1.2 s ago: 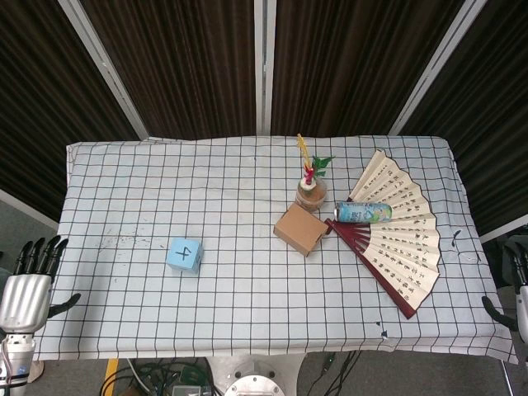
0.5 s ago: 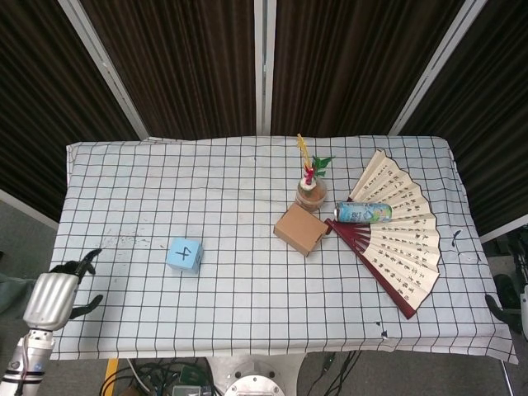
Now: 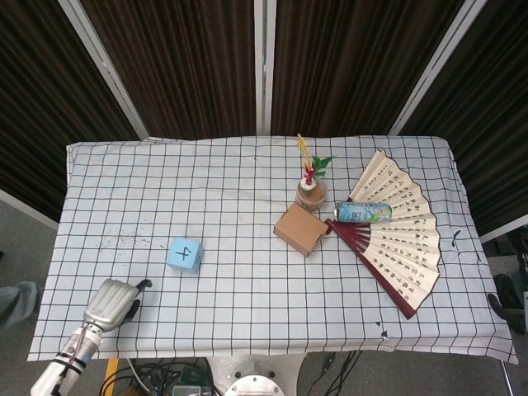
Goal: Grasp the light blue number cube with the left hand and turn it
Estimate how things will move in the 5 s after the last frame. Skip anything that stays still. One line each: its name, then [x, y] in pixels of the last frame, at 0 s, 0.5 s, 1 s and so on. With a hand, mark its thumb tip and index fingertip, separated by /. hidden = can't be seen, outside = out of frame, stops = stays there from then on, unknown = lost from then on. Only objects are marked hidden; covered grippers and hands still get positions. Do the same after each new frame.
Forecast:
light blue number cube: [185, 255] [185, 255] [186, 252] [190, 251] [191, 250] [191, 250] [192, 249] [194, 247] [194, 242] [193, 237] [190, 231]
left robot hand: [138, 301]/[151, 285] [157, 300]/[175, 270] [170, 296]/[188, 266] [181, 292]/[200, 263] [190, 286]/[209, 262] [197, 285]/[217, 264] [189, 280]/[201, 267] [191, 272]/[200, 262] [198, 260]/[207, 253] [200, 248]/[208, 241] [197, 234]/[204, 226]

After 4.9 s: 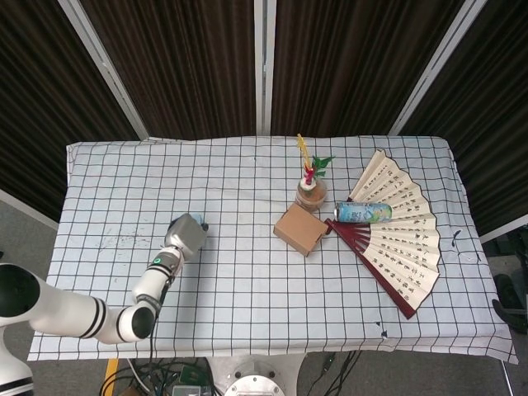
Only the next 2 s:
light blue number cube: [191, 231] [186, 229] [180, 228] [174, 226] [172, 226]
left robot hand: [198, 235]/[205, 228] [191, 224]/[197, 215] [181, 215]/[186, 209] [170, 211]/[174, 204] [152, 197]/[158, 178]

